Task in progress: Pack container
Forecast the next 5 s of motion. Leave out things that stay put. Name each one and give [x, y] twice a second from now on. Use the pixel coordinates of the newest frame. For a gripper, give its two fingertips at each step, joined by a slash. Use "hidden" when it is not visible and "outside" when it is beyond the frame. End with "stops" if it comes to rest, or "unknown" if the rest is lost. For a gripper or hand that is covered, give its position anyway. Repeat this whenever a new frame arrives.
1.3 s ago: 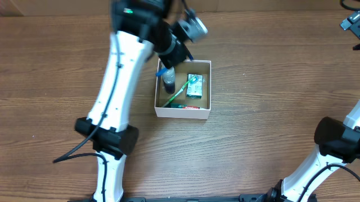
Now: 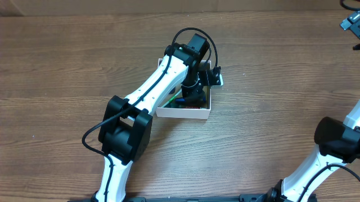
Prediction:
robot's left gripper: [196, 84]/[199, 99] [196, 53]/[208, 80] [119, 34]/[157, 51] [83, 122]/[123, 126] [118, 144]/[147, 152] [111, 110]/[142, 117] [95, 118]/[125, 119] stops
robot's right gripper: [350, 30]/outside [350, 30]/outside [350, 30]/outside [350, 30]/outside [350, 30]/outside [350, 30]/outside [350, 30]/outside [350, 30]/outside [341, 27]/outside [258, 17]/[299, 27] outside

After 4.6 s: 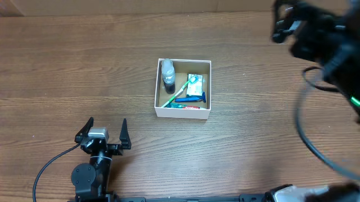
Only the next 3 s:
robot's right gripper: [283, 2]/[325, 14] outside [274, 109]/[321, 92] [263, 108]/[302, 99] [265, 108]/[300, 105] [257, 114]/[289, 111] [257, 114]/[289, 111]

